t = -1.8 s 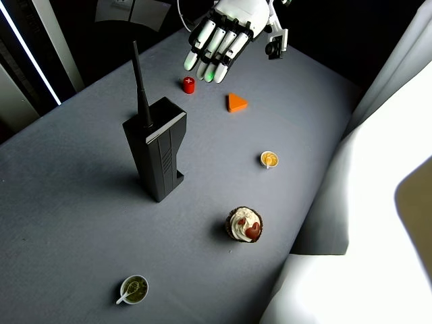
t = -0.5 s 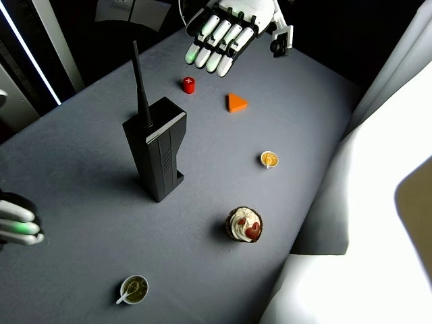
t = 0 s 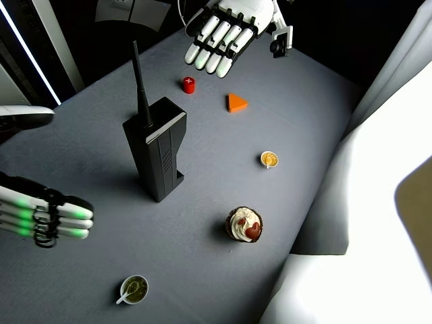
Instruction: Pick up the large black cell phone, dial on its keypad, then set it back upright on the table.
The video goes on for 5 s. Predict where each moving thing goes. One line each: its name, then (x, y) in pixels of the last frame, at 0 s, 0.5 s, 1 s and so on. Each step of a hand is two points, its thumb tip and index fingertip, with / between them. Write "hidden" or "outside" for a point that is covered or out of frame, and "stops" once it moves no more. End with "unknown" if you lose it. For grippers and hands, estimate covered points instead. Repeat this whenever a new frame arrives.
large black cell phone: (157, 145) (157, 145) (157, 145) (157, 145) (157, 145) (157, 145) (156, 144) (154, 142) (151, 140) (150, 135) (162, 132)
left robot hand: (53, 115)/(92, 213) (84, 120)/(126, 202) (102, 113)/(148, 192) (114, 113)/(162, 194) (124, 99)/(180, 176) (129, 98)/(187, 173) (135, 97)/(190, 166) (139, 102)/(189, 151) (142, 107)/(184, 134) (140, 100)/(183, 123) (153, 96)/(199, 116)
right robot hand: (190, 32)/(187, 63) (191, 34)/(188, 63) (191, 34)/(188, 62) (191, 33)/(188, 61) (190, 32)/(188, 60) (190, 32)/(188, 60) (191, 31)/(189, 60) (192, 31)/(190, 60) (192, 30)/(191, 59) (192, 29)/(191, 58) (199, 34)/(186, 59)

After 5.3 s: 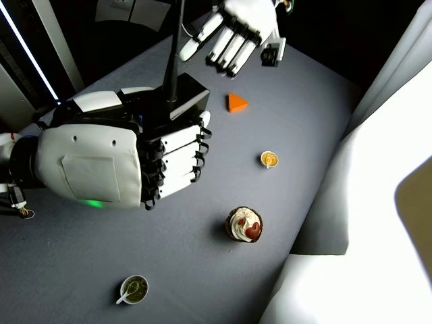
large black cell phone: (169, 130) (183, 118) (189, 103) (189, 100) (188, 100) (188, 102) (188, 104) (188, 106) (190, 110) (191, 114) (190, 122)
left robot hand: (161, 93)/(208, 112) (172, 77)/(225, 96) (178, 61)/(229, 82) (177, 58)/(231, 78) (176, 58)/(231, 77) (175, 59)/(231, 79) (175, 61)/(232, 81) (175, 62)/(233, 83) (173, 64)/(234, 84) (171, 67)/(236, 86) (171, 74)/(233, 93)
right robot hand: (203, 36)/(182, 59) (215, 59)/(189, 70) (223, 74)/(205, 97) (223, 81)/(207, 108) (220, 79)/(202, 106) (217, 79)/(199, 105) (213, 82)/(195, 108) (209, 85)/(192, 112) (206, 67)/(185, 89) (202, 48)/(177, 66) (197, 33)/(170, 49)

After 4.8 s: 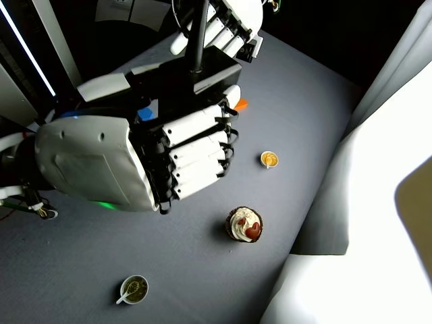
large black cell phone: (192, 117) (187, 130) (184, 143) (179, 150) (174, 154) (170, 155) stops
left robot hand: (170, 68)/(237, 86) (172, 84)/(227, 103) (173, 100)/(221, 119) (170, 110)/(214, 130) (163, 118)/(205, 138) (158, 122)/(199, 139) (154, 123)/(194, 138) (150, 124)/(190, 136) (149, 125)/(195, 140) (149, 126)/(200, 143) (151, 126)/(209, 150)
right robot hand: (200, 37)/(173, 53) (192, 26)/(167, 43) (197, 15)/(176, 25) (216, 9)/(209, 39) (239, 6)/(252, 80) (246, 6)/(266, 99) (242, 8)/(261, 104) (238, 10)/(255, 108) (237, 11)/(253, 108) stops

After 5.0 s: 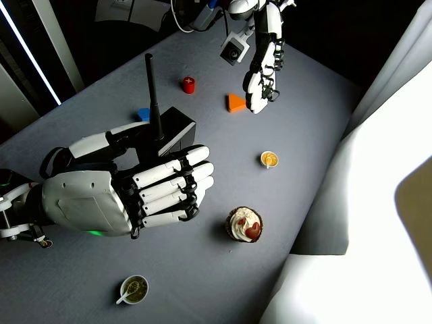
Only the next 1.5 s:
left robot hand: (151, 126)/(209, 150) (136, 105)/(210, 147) (111, 103)/(193, 177) (66, 106)/(141, 204)
right robot hand: (235, 11)/(251, 109) (236, 11)/(248, 107) (232, 11)/(246, 109) (226, 10)/(239, 109)

